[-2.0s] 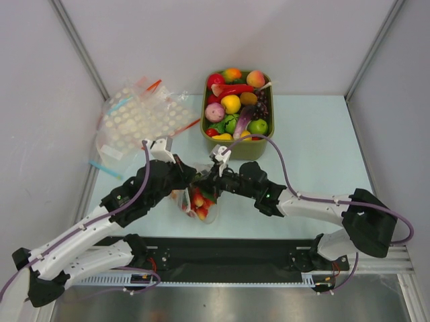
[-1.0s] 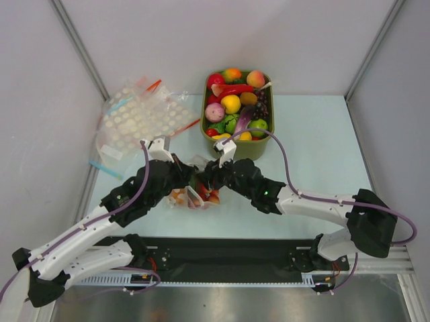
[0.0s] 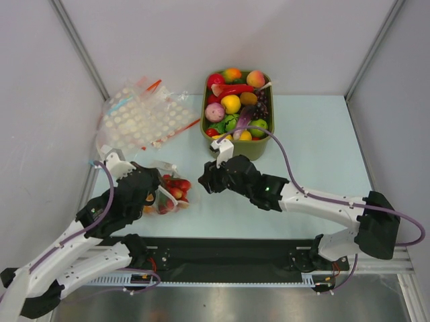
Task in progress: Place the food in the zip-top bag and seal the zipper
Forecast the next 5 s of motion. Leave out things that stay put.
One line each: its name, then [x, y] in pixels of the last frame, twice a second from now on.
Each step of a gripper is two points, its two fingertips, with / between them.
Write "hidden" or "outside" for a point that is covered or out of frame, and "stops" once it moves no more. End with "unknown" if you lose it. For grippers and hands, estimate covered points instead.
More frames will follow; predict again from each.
clear zip-top bag of toy fruit: [168, 189] [169, 188] [191, 177] [198, 182] [204, 180] [210, 178] [211, 179] [212, 179] stops
robot's left gripper: [155, 169]/[155, 169] [153, 169]/[153, 169] [175, 166]/[175, 166] [204, 165]/[204, 165] [202, 164]/[202, 164] [204, 166]/[207, 166] [208, 165]/[215, 168] [200, 164]/[219, 171] [183, 164]/[204, 167] [196, 167]/[196, 167] [207, 169]/[207, 169]
robot's right gripper: [199, 180]/[208, 174] [195, 188]/[197, 187] [205, 179]/[205, 179] [207, 181]/[207, 181] [211, 180]/[211, 180] [218, 176]/[218, 176] [220, 174]/[220, 174] [225, 168]/[225, 168] [231, 162]/[231, 162] [230, 162]/[230, 162] [212, 175]/[215, 174]

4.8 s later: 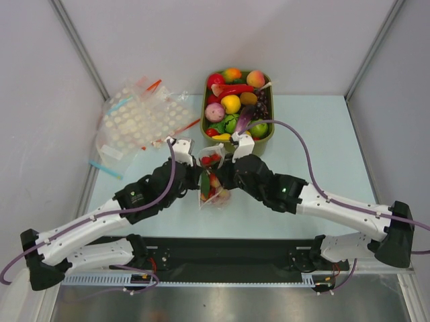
clear zip-top bag of toy fruit: [214, 177] [214, 179] [222, 180] [226, 180] [219, 182] [215, 183] [215, 182] [216, 181] [219, 182] [220, 189] [218, 194]
robot's left gripper: [202, 168]/[202, 168] [212, 166]/[212, 166] [209, 164]/[209, 164] [206, 162]/[206, 162] [203, 160]/[203, 160] [210, 163]/[210, 163] [210, 162]/[212, 163] [201, 159]/[215, 165] [206, 164]/[220, 174] [207, 161]/[226, 180] [217, 165]/[232, 187]
robot's right gripper: [216, 172]/[217, 171] [209, 175]/[222, 171] [223, 161]/[240, 155] [257, 139]/[274, 138] [233, 165]/[246, 156] [222, 168]/[235, 156] [227, 160]/[227, 160] [227, 163]/[228, 162] [237, 167]/[237, 166] [234, 180]/[235, 179] [234, 188]/[234, 187]

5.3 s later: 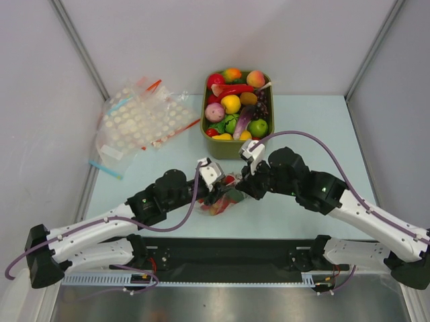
clear zip-top bag of toy fruit: [220, 195] [223, 196] [225, 198] [227, 200] [232, 201] [229, 200] [226, 200] [228, 204] [229, 208] [229, 210] [230, 213]
robot's left gripper: [226, 177]/[232, 187] [229, 184]/[229, 184] [221, 184]/[221, 184] [223, 187]/[223, 187] [227, 186]/[227, 186] [223, 185]/[223, 185] [222, 186]/[222, 186] [220, 183]/[224, 190] [225, 187]/[226, 189] [223, 188]/[224, 190] [227, 195]/[228, 197]
robot's right gripper: [237, 185]/[237, 185] [234, 189]/[244, 174] [234, 192]/[243, 174] [229, 189]/[232, 182] [234, 185]/[234, 185] [233, 191]/[239, 176] [230, 189]/[233, 183] [230, 188]/[230, 188] [228, 194]/[228, 194] [227, 200]/[229, 188] [223, 203]/[225, 192]

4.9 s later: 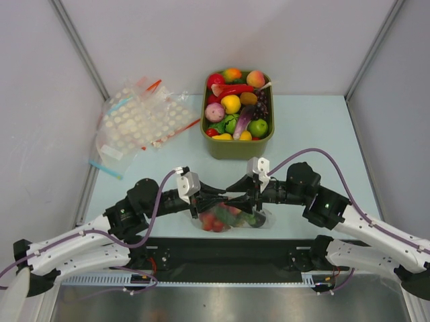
clear zip-top bag of toy fruit: [230, 213] [230, 215] [228, 217] [228, 217] [228, 218] [230, 216] [239, 207] [253, 194] [269, 188] [264, 184] [246, 174]
robot's left gripper: [227, 194]/[228, 196] [225, 193]/[226, 195] [220, 187]/[223, 198] [226, 189]/[230, 204] [228, 196]/[229, 199] [227, 197]/[227, 197] [229, 196]/[229, 196] [230, 193]/[230, 193] [230, 194]/[230, 194] [228, 187]/[228, 187] [206, 162]/[206, 162]
robot's right gripper: [224, 202]/[226, 190] [222, 200]/[222, 200] [225, 200]/[225, 200] [225, 201]/[225, 201] [227, 200]/[227, 200] [231, 196]/[231, 196] [251, 179]/[251, 179] [281, 162]/[281, 162] [307, 158]/[307, 158] [307, 158]/[307, 158] [285, 156]/[285, 156]

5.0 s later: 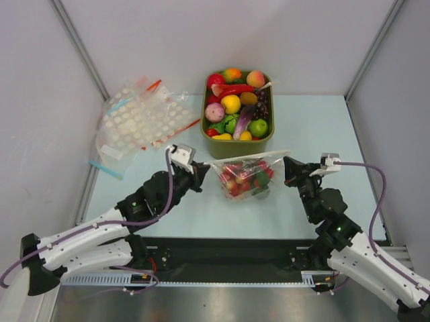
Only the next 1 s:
clear zip-top bag of toy fruit: [247, 174] [227, 163] [227, 164]
robot's left gripper: [207, 164]/[207, 164] [180, 155]/[201, 156] [163, 157]/[184, 154]
robot's right gripper: [286, 156]/[286, 156] [265, 153]/[287, 154] [275, 143]/[296, 151]

